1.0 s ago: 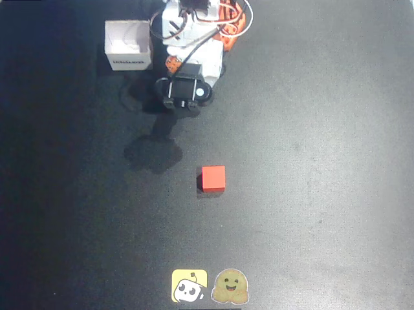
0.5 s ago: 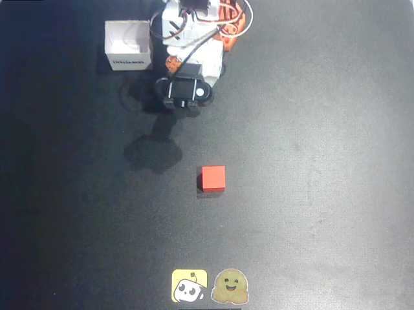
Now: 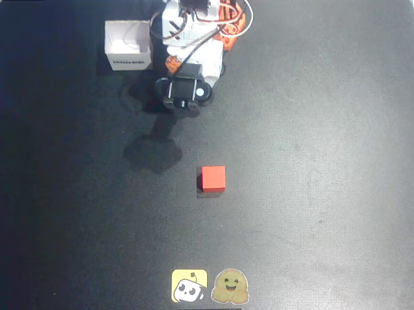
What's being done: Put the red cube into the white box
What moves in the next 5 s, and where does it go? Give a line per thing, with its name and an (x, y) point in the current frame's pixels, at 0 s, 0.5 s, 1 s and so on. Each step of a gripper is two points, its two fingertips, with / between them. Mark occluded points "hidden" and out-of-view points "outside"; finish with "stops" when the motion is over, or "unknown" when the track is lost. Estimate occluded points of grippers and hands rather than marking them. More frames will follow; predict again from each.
red cube: (213, 178) (213, 178) (213, 178) (213, 178) (213, 178) (213, 178) (214, 178) (211, 169) (185, 119) (158, 70) (137, 34)
gripper: (200, 98)/(200, 98) (201, 98)/(198, 98) (207, 97)/(194, 97) (210, 110)/(192, 111) (223, 150)/(198, 153) (235, 177)/(208, 180) (235, 185)/(209, 188) (232, 185)/(219, 186) (206, 150)/(192, 147) (133, 66)/(126, 56) (139, 46)/(134, 35)

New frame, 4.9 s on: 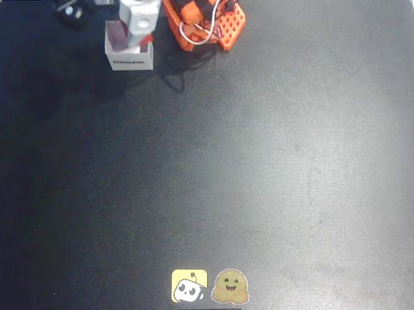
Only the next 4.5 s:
red cube: (140, 36) (128, 28) (128, 30) (133, 43) stops
gripper: (142, 48)/(137, 37) (128, 42)/(123, 31) (126, 44)/(117, 29) (124, 46)/(123, 44) (185, 93)/(185, 93) (209, 89)/(209, 89) (211, 98)/(211, 98) (211, 102)/(211, 102) (208, 99)/(208, 99) (208, 99)/(208, 99)

